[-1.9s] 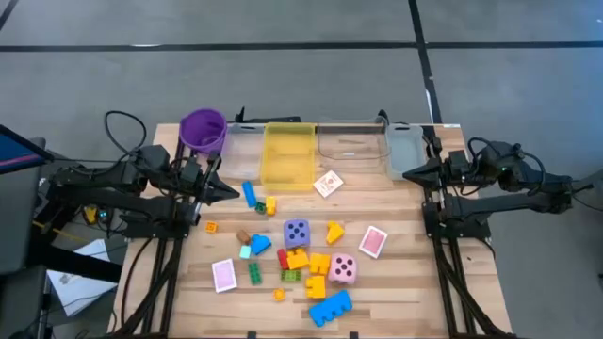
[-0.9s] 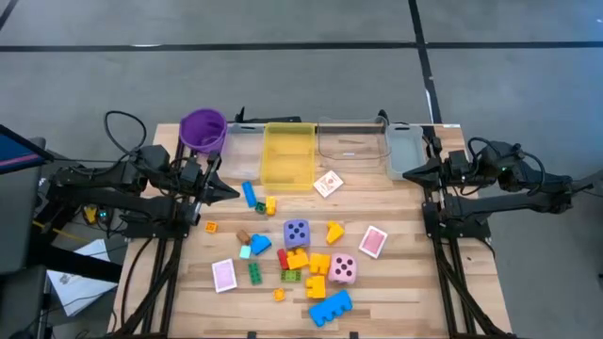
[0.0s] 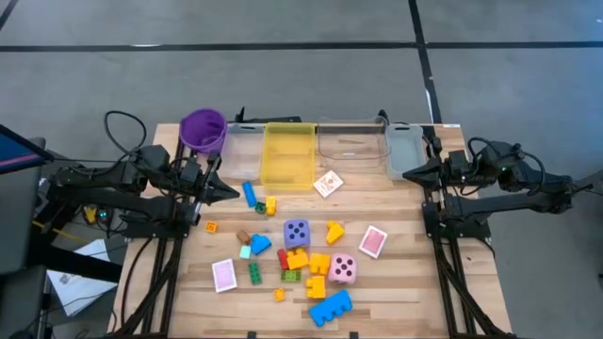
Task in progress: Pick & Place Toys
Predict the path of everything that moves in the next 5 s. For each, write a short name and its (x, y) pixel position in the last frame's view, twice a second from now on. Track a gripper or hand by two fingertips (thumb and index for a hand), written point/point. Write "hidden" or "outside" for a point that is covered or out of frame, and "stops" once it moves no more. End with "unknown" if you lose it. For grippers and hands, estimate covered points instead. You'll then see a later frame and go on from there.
human hand: outside (383, 231)/(410, 213) (396, 196)/(407, 175) (382, 225)/(391, 209) (371, 248)/(378, 236) outside outside outside outside outside outside
robot's left gripper: (241, 194)/(241, 194) (241, 194)/(241, 194) (241, 194)/(241, 194) (241, 194)/(241, 194) (241, 194)/(241, 194) (241, 194)/(241, 194) (241, 194)/(241, 194) (234, 184)/(234, 184) (242, 184)/(242, 184) (268, 181)/(268, 181) (272, 180)/(272, 180)
robot's right gripper: (402, 176)/(401, 175) (402, 176)/(401, 175) (402, 176)/(401, 175) (401, 176)/(401, 175) (402, 176)/(402, 175) (402, 176)/(401, 175) (405, 171)/(404, 171) (405, 170)/(405, 170) (391, 187)/(391, 186) (384, 201)/(384, 201) (376, 198)/(376, 198)

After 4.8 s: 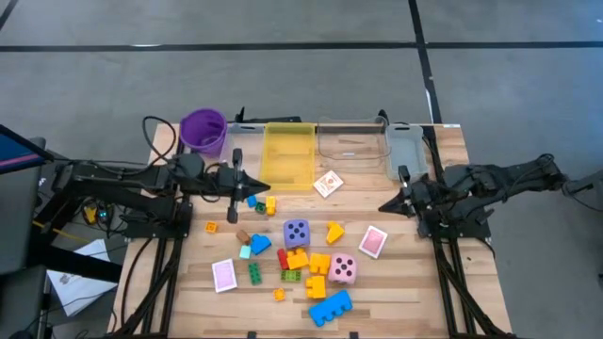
robot's left gripper: (272, 186)/(272, 186) (272, 180)/(272, 180) (279, 180)/(280, 188) (295, 175)/(299, 198) (295, 174)/(299, 197) (295, 174)/(299, 197) (295, 175)/(299, 197) (295, 175)/(299, 197) (294, 176)/(298, 198) (292, 173)/(297, 196) (287, 167)/(292, 190)
robot's right gripper: (378, 209)/(378, 209) (372, 202)/(372, 201) (360, 209)/(360, 207) (354, 215)/(355, 197) (358, 218)/(361, 200) (377, 228)/(379, 210) (370, 222)/(377, 205) (360, 198)/(373, 183) (342, 220)/(349, 204) (335, 217)/(344, 204) (330, 233)/(331, 213)

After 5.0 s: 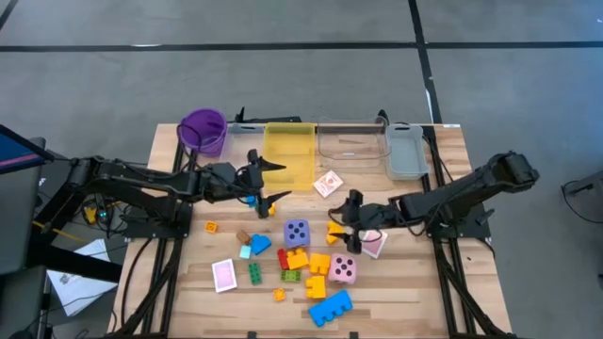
yellow sloped block: (334, 232) (334, 235) (340, 246) (342, 249) (341, 252) (340, 250) (339, 247) (338, 244) (324, 192) (309, 139) hidden
pink die: (343, 268) (343, 268) (345, 271) (345, 272) (348, 282) stops
robot's left gripper: (287, 167)/(292, 190) (287, 167)/(292, 190) (287, 167)/(292, 190) (287, 168)/(292, 190) (287, 168)/(292, 191) (287, 168)/(292, 191) (286, 169)/(291, 192) (283, 163)/(290, 184) (266, 131)/(282, 149) (254, 113)/(272, 128) (253, 112)/(271, 127)
robot's right gripper: (330, 233)/(331, 213) (332, 241)/(331, 222) (337, 253)/(334, 235) (341, 256)/(338, 237) (346, 269)/(343, 251) (345, 259)/(344, 241) (344, 261)/(344, 243) (340, 251)/(341, 236) (330, 177)/(339, 164) (305, 147)/(310, 136) (346, 120)/(358, 112)

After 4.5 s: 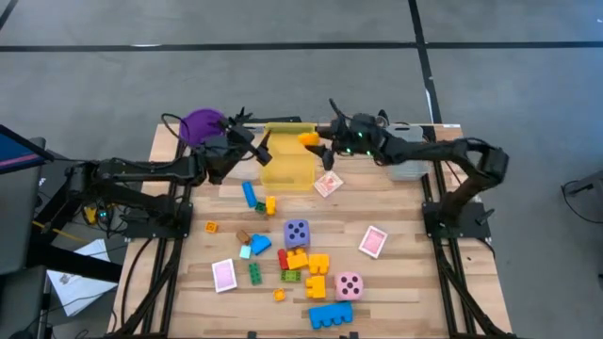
yellow sloped block: (309, 139) hidden hidden hidden hidden (397, 150) stops
robot's left gripper: (254, 113)/(272, 128) (253, 112)/(271, 127) (253, 113)/(271, 127) (253, 113)/(271, 127) (272, 128)/(285, 144) (294, 202)/(292, 226) (289, 204)/(292, 228) stops
robot's right gripper: (305, 147)/(310, 136) (346, 120)/(358, 112) (402, 126)/(418, 125) (404, 135)/(428, 133) (362, 161)/(376, 145) (337, 234)/(337, 211) (320, 259)/(318, 236) (321, 267)/(320, 246) (322, 270)/(322, 249) stops

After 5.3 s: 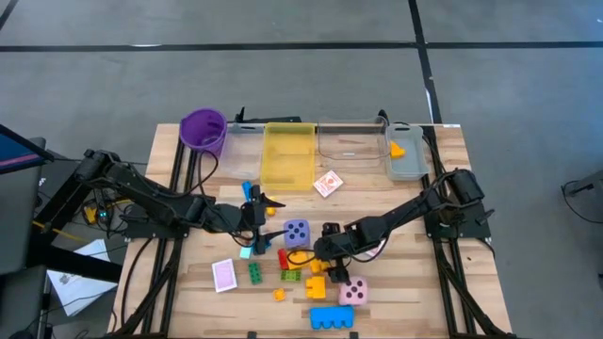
yellow square block: (320, 263) (320, 261) (316, 260) (314, 259) (314, 259) (314, 259) (321, 253) (347, 220) (384, 171) hidden hidden
robot's left gripper: (286, 206)/(288, 230) (286, 206)/(288, 230) (286, 206)/(288, 230) (286, 206)/(288, 230) (286, 206)/(288, 230) (285, 207)/(288, 230) (284, 203)/(288, 226) (282, 193)/(288, 216) stops
robot's right gripper: (325, 270)/(322, 248) (325, 268)/(322, 250) (319, 262)/(316, 249) (318, 257)/(318, 249) (317, 273)/(317, 250) (315, 271)/(314, 250) (321, 265)/(321, 250) (349, 205)/(356, 190) (399, 153)/(416, 147) (412, 141)/(430, 137) (405, 145)/(421, 141)

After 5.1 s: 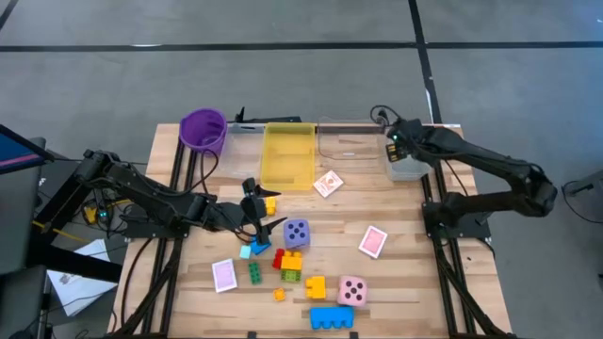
yellow square block: hidden (405, 143) hidden (408, 166) stops
yellow square block: (292, 261) (292, 261) (292, 261) (292, 261) (292, 261) (292, 261) (292, 261) (292, 259) (292, 253) (290, 245) (288, 243)
purple die: (297, 234) (297, 234) (297, 234) (297, 234) (297, 234) (297, 234) (297, 234) (297, 233) (299, 229) (301, 223) (302, 220)
lime green brick: (291, 275) (291, 275) (291, 275) (291, 275) (291, 275) (291, 275) (291, 275) (291, 273) (292, 267) (292, 260) (291, 259)
robot's left gripper: (281, 194)/(287, 216) (281, 194)/(287, 216) (284, 192)/(291, 214) (293, 211)/(293, 236) (303, 225)/(301, 249) (308, 237)/(304, 259) (298, 254)/(293, 276) (294, 254)/(291, 275) (291, 243)/(290, 264) (291, 229)/(292, 249) (286, 231)/(287, 251)
robot's right gripper: (404, 146)/(420, 142) (397, 142)/(417, 137) (372, 159)/(388, 148) (356, 194)/(369, 179) (330, 225)/(341, 207) (327, 232)/(337, 214) stops

